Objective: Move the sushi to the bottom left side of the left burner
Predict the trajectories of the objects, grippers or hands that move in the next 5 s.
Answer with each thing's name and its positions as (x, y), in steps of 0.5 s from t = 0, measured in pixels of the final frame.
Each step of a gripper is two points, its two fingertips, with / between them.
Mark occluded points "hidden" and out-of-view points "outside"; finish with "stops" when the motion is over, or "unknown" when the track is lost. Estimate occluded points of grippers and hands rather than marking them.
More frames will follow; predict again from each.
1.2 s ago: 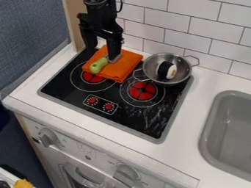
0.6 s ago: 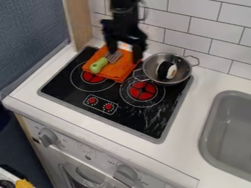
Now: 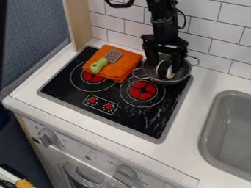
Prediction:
sushi roll: (166, 70) (166, 70) (149, 47) (105, 45) (69, 60) (66, 71) (66, 78) (70, 80) stops
black robot gripper: (153, 67)/(175, 72) (158, 70)/(174, 76) (142, 49)/(157, 54) (97, 48)/(113, 53) (62, 63)/(77, 68) (60, 70)/(78, 76) (59, 68)/(81, 77) (63, 62)/(84, 71) stops

